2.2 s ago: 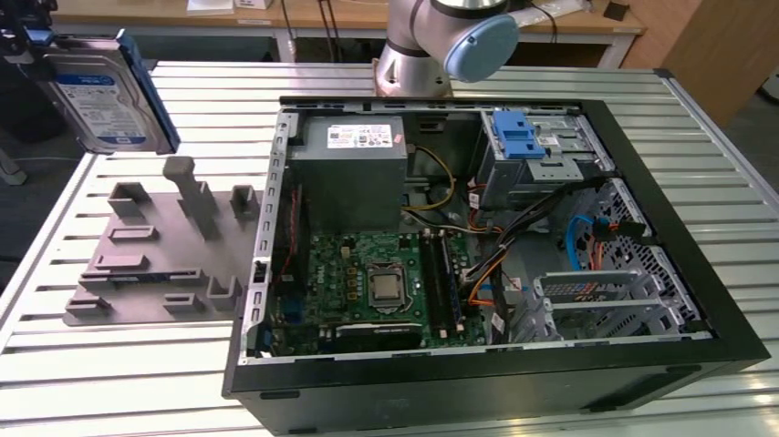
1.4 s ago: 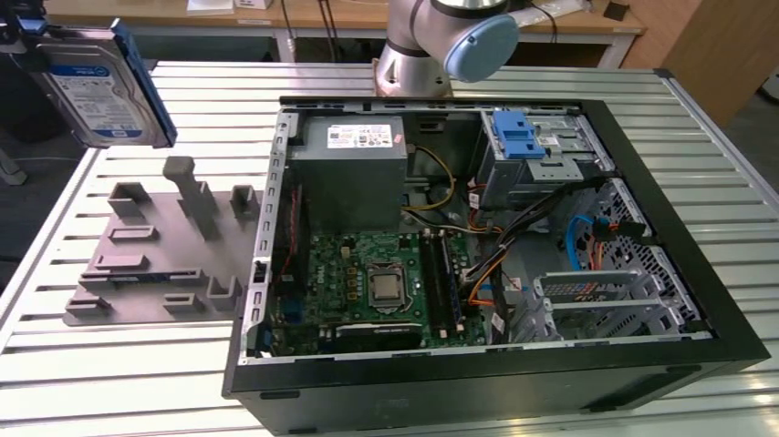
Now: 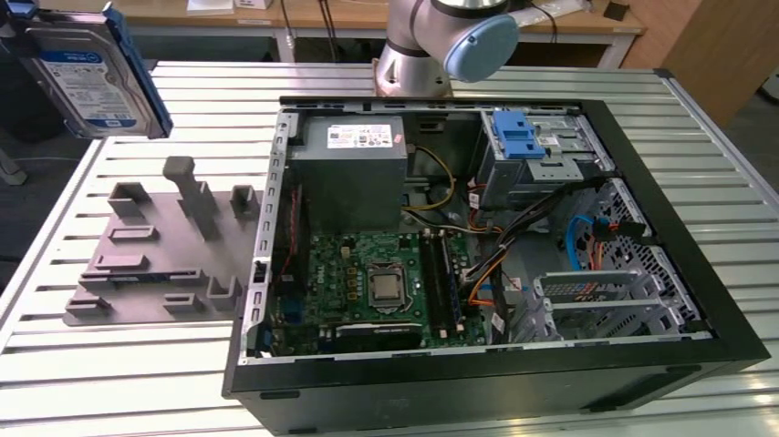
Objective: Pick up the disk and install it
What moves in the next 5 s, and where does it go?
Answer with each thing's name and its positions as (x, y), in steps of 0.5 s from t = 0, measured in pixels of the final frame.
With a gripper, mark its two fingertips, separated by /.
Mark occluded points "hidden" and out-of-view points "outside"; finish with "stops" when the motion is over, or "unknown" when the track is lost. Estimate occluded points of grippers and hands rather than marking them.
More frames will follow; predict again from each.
hard disk in blue caddy: (96, 75) (94, 71) (91, 67) (89, 64) (87, 61) (85, 58) (83, 55) (81, 52) (79, 48) (76, 43) (72, 38)
gripper: (48, 46)/(35, 62) (45, 42)/(33, 58) (42, 38)/(30, 53) (40, 34)/(27, 49) (38, 30)/(24, 45) (35, 26)/(21, 41) (33, 23)/(19, 38) (30, 19)/(17, 34) (27, 14)/(13, 29) (23, 8)/(8, 23) (19, 2)/(4, 16)

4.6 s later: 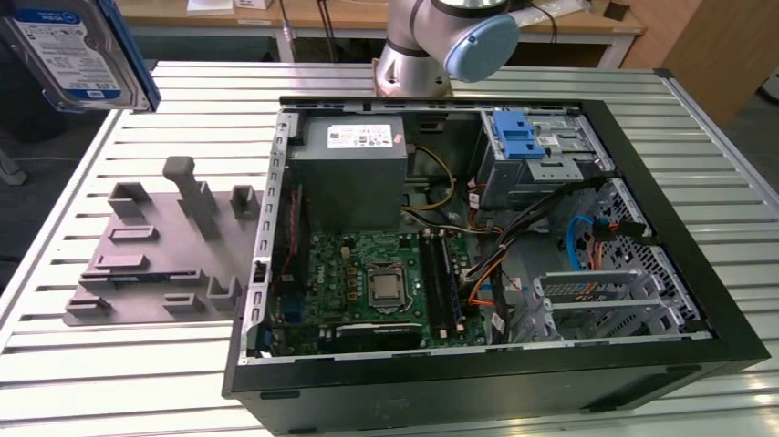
hard disk in blue caddy: (75, 42) (71, 37) (67, 32) (64, 26) (58, 16) (51, 7) (43, 12) (36, 19) (34, 26) (44, 29) (52, 30)
gripper: (22, 6)/(7, 21) (18, 0)/(3, 15) outside outside outside outside outside outside outside outside outside

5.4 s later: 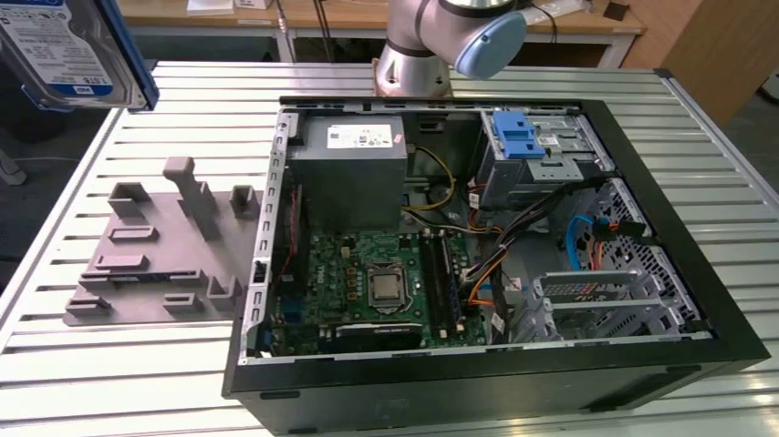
hard disk in blue caddy: (58, 32) (63, 32) (68, 33) (73, 34) (77, 35) (81, 35) (85, 37) (89, 37) (92, 40) (90, 43) (90, 46)
gripper: outside outside outside outside outside outside/(0, 5) outside/(5, 5) outside/(9, 6) outside/(13, 8) outside/(10, 12) outside/(6, 16)

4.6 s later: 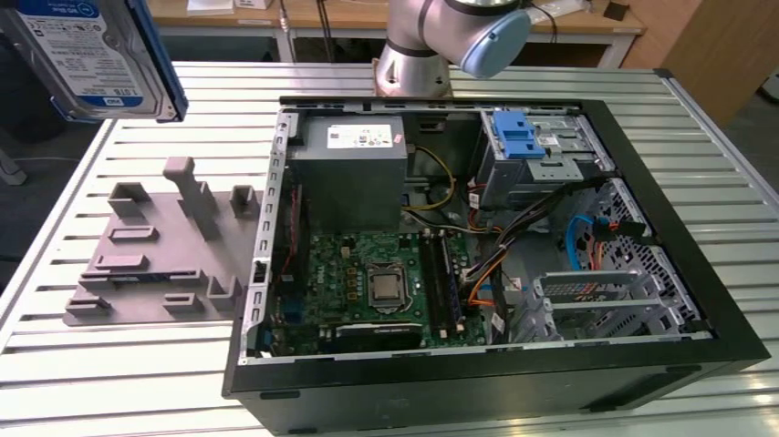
hard disk in blue caddy: (90, 44) (90, 47) (97, 49) (108, 51) (117, 52) (125, 52) (132, 52) (139, 53) (148, 53) (157, 54) (166, 55)
gripper: outside/(10, 13) outside/(6, 17) (30, 0)/(12, 19) (46, 1)/(30, 20) (57, 2)/(40, 20) (64, 2)/(48, 21) (72, 3)/(56, 21) (81, 3)/(66, 22) (89, 4)/(75, 22) (99, 4)/(85, 22) (109, 4)/(96, 23)

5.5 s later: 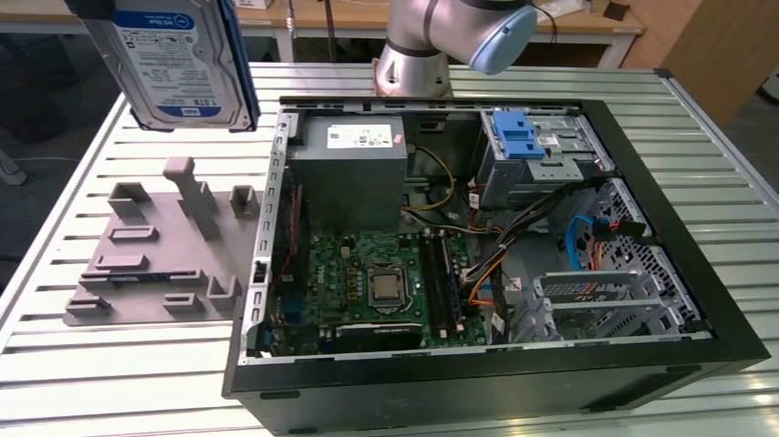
hard disk in blue caddy: (174, 55) (182, 55) (191, 55) (201, 55) (212, 55) (222, 55) (234, 55) (248, 55) (257, 57) (262, 60) (271, 61)
gripper: (118, 5)/(105, 23) (127, 5)/(115, 24) (137, 5)/(125, 24) (147, 6)/(135, 24) (157, 6)/(146, 24) (167, 6)/(157, 24) (180, 6)/(170, 24) (197, 7)/(188, 25) (206, 10)/(198, 28) (210, 12)/(202, 31) (219, 13)/(211, 32)

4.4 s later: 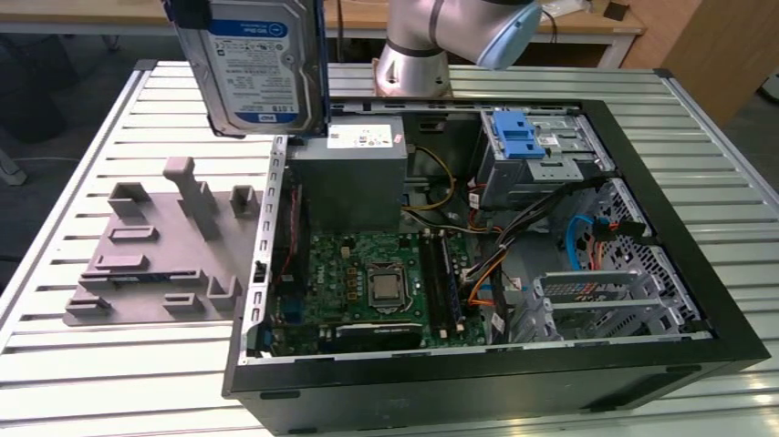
hard disk in blue caddy: (260, 59) (269, 61) (278, 62) (287, 62) (297, 63) (306, 63) (313, 63) (323, 63) (332, 65) (338, 68) (338, 76)
gripper: (209, 12)/(200, 31) (217, 13)/(209, 32) (225, 13)/(218, 32) (236, 14)/(229, 33) (247, 14)/(240, 33) (255, 14)/(249, 33) (262, 15)/(257, 33) (273, 15)/(268, 34) (285, 15)/(281, 34) (289, 19)/(286, 38) (288, 30)/(284, 50)

